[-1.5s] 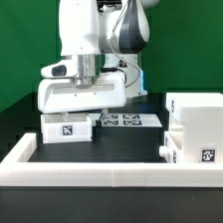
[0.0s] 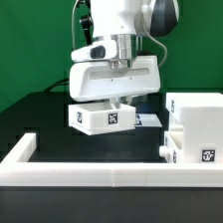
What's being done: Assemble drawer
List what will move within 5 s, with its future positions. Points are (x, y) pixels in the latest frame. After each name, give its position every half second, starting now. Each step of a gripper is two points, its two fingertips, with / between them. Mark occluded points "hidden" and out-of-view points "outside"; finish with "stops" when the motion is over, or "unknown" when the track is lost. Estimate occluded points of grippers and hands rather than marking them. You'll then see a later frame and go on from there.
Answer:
white drawer with knob: (102, 117) (107, 121) (113, 123) (126, 125) (139, 126) (147, 127) (151, 128) (155, 128) (161, 129) (163, 130) (163, 130)
gripper: (118, 118)/(119, 118) (116, 119)/(118, 119) (113, 121)/(114, 121) (118, 123)/(118, 122) (122, 124)/(122, 123) (137, 123)/(137, 123) (137, 125)/(137, 124) (141, 125)/(141, 125) (149, 126)/(148, 126) (149, 127)/(149, 125) (149, 130)/(146, 122)

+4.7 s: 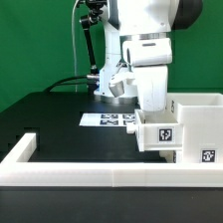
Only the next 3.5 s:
white drawer with knob: (163, 130) (163, 130) (163, 130) (163, 130) (163, 130) (182, 129) (183, 129) (198, 126)
gripper: (149, 129)/(148, 125) (149, 123)/(145, 114) (131, 101)/(128, 94) (122, 110)/(118, 101) (128, 133)/(123, 120) (150, 137)/(145, 124) (151, 138)/(147, 124) (170, 136)/(163, 122)

